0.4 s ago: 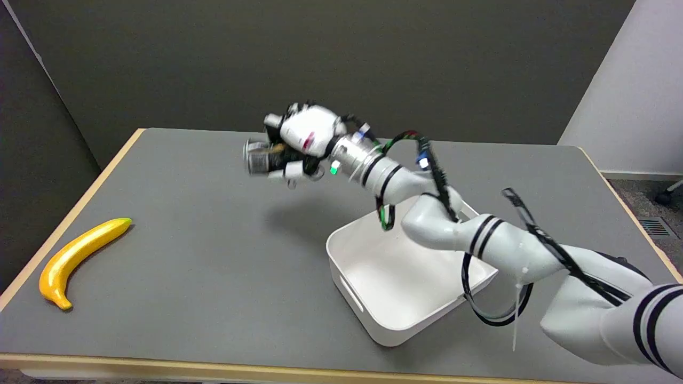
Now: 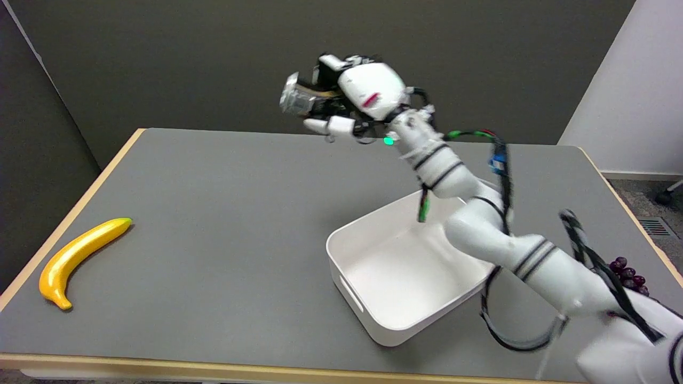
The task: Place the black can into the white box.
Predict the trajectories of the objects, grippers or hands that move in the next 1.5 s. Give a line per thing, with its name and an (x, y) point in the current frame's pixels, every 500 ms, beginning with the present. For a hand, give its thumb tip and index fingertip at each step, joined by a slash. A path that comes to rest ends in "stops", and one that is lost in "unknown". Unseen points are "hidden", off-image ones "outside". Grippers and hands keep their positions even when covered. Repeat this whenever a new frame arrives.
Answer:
black can: (312, 100) (393, 100) (447, 144) (462, 187)
white robot hand: (305, 123)/(318, 79) (378, 126)/(402, 81) (429, 166)/(456, 127) (446, 202)/(467, 171)

